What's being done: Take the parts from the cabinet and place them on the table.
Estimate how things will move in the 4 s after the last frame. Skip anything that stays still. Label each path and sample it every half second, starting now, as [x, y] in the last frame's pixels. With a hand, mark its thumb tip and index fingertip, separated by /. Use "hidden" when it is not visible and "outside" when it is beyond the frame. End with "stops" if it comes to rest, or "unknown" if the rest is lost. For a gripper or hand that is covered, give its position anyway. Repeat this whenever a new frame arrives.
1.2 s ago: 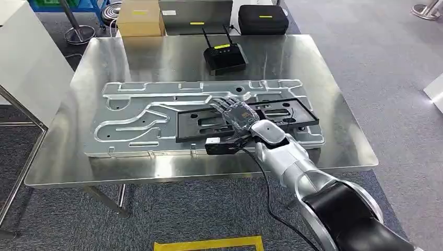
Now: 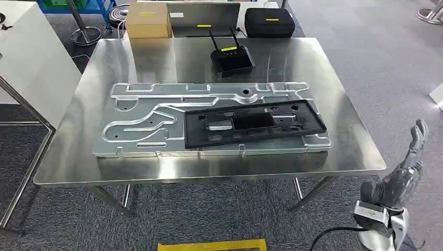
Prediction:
five-fingered robot hand: [366, 185]/[415, 128] [364, 199]/[400, 155] [358, 224]/[382, 211] outside outside outside outside outside outside

